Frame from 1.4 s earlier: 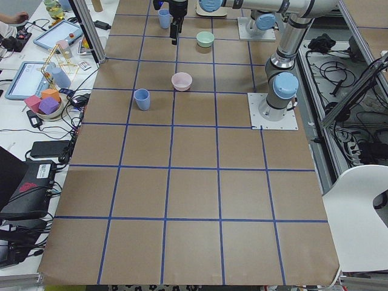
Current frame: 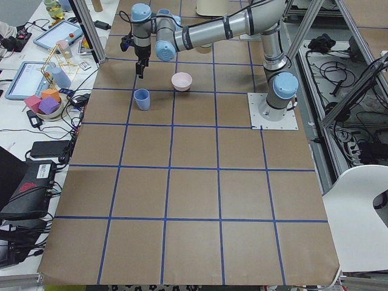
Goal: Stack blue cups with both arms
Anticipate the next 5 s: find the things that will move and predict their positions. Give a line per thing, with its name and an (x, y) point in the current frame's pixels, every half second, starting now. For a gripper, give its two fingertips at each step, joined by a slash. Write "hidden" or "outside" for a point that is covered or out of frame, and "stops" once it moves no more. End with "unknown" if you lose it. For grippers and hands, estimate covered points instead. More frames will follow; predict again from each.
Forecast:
blue cup: (142, 99) (142, 99) (140, 93) (146, 82) (160, 66) (173, 54) (176, 55) stops
blue cup: (164, 18) (164, 18) (164, 18) (164, 18) (164, 18) (164, 18) (164, 18) (164, 18) (166, 17) (170, 26) (173, 32)
right gripper: (140, 78)/(141, 74) (138, 96)/(139, 92) (138, 91)/(139, 87) (145, 79)/(146, 76) (160, 63)/(160, 59) (172, 49)/(172, 46) (171, 44)/(172, 40) (173, 35)/(173, 31) (182, 40)/(182, 36) (180, 47)/(180, 43) (180, 49)/(180, 45)
left gripper: outside outside outside outside outside outside outside (164, 13)/(164, 10) (165, 12)/(165, 9) (169, 21)/(169, 18) (173, 27)/(173, 24)

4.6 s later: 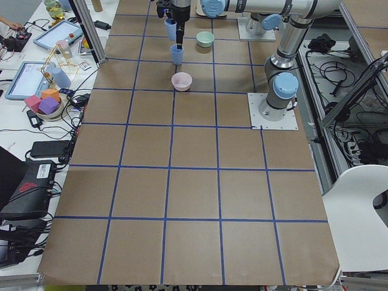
blue cup: (171, 29) (174, 34) (175, 37) (176, 41) (176, 46) stops
left gripper: (170, 23)/(170, 20) (174, 28)/(174, 25) (175, 30)/(175, 27) (175, 31)/(175, 28) (175, 31)/(174, 28) (171, 27)/(171, 24) (166, 21)/(166, 18) (162, 15)/(162, 12) stops

